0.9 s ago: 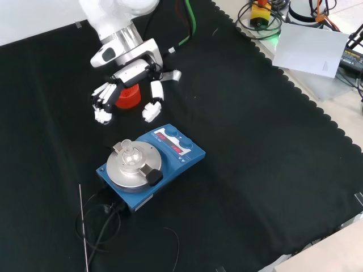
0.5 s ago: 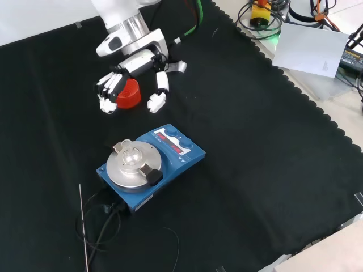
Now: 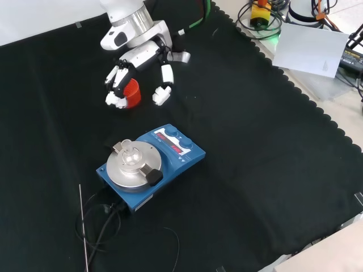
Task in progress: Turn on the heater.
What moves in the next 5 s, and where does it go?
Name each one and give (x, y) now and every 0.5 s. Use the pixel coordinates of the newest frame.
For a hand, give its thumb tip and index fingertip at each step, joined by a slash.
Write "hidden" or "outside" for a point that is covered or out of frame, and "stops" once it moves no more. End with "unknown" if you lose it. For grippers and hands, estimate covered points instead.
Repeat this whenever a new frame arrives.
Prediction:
white and black robot hand: (157, 102)/(111, 101) (169, 91)/(128, 94) (183, 91)/(145, 98) (194, 90)/(161, 102) (197, 87)/(172, 105) (203, 90)/(180, 113) (205, 95)/(182, 122) (201, 100)/(179, 128) (200, 102)/(179, 130) (203, 105)/(183, 134) (203, 108)/(184, 137)

